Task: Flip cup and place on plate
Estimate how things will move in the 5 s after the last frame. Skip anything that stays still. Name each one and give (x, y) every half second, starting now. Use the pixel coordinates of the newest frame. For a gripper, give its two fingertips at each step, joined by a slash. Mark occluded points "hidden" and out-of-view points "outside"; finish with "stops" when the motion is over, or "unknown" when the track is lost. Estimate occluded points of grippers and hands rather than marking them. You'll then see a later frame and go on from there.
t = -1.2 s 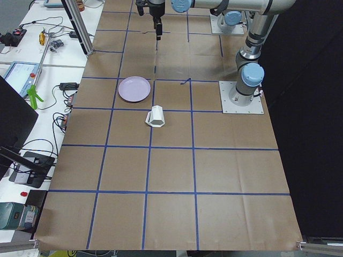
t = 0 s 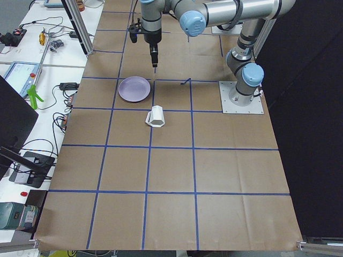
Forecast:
white faceted cup: (156, 117) (156, 117) (156, 117) (156, 117) (156, 117) (156, 117) (156, 117) (155, 116) (154, 116) (153, 115) (153, 103)
black robot gripper: (155, 67)/(155, 63) (160, 95)/(161, 92) (160, 120)/(161, 116) (160, 129)/(161, 124) (164, 123)/(164, 118) (163, 121)/(164, 114) (162, 119)/(162, 112) (160, 117)/(161, 112) (159, 116)/(159, 113) (157, 115)/(157, 112) (156, 102)/(156, 99)

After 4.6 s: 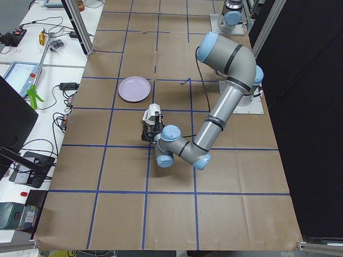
white faceted cup: (153, 115) (153, 99) (153, 84) (153, 69) (148, 62) (143, 66) (138, 74) (132, 82) (131, 84) stops
black robot gripper: (157, 115)/(157, 112) (156, 98)/(156, 96) (155, 82)/(155, 80) (153, 66)/(153, 65) (150, 55)/(150, 54) (146, 59)/(146, 58) (141, 67)/(141, 68) (137, 76)/(137, 77) (134, 77)/(134, 80) (133, 76)/(133, 80) (138, 69)/(137, 69)

